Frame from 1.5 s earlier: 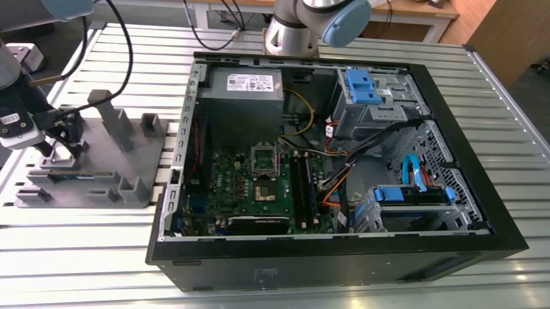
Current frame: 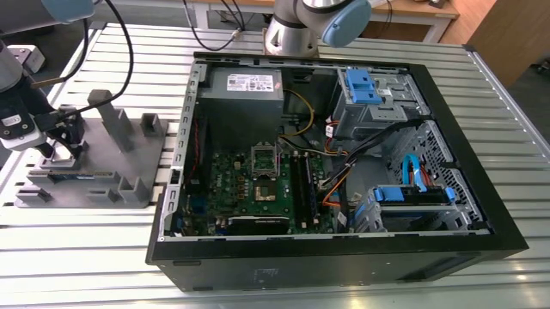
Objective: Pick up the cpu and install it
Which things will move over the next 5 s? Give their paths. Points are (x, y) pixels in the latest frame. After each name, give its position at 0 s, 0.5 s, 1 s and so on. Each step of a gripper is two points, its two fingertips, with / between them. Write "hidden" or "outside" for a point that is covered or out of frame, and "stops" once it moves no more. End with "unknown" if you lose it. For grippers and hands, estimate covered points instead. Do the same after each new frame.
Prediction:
silver square CPU: (61, 154) (61, 154) (61, 154) (61, 154) (59, 152) (59, 152) (58, 152) (58, 152) (58, 151) (56, 148) (52, 144)
gripper: (79, 174)/(54, 176) (79, 175)/(54, 176) (78, 175)/(56, 177) (78, 175)/(56, 177) (76, 173)/(54, 174) (76, 173)/(54, 174) (75, 173)/(54, 174) (75, 173)/(54, 174) (75, 173)/(54, 174) (72, 169)/(51, 170) (68, 164)/(46, 165)

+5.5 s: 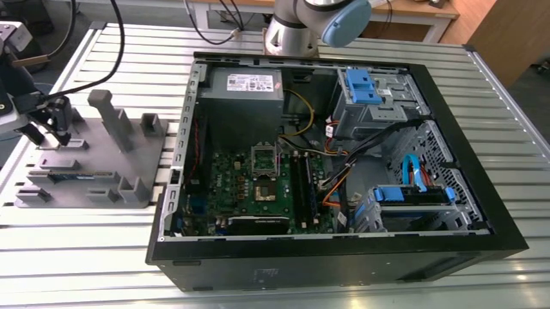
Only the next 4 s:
silver square CPU: (49, 141) (49, 141) (48, 140) (46, 138) (44, 136) (41, 132) (37, 128) (32, 124) (29, 120)
gripper: (67, 163)/(45, 164) (67, 162)/(45, 163) (66, 162)/(44, 163) (65, 160)/(43, 161) (63, 158)/(41, 159) (61, 155)/(37, 156) (57, 151)/(34, 152) (54, 146)/(30, 147) (49, 141)/(24, 141)

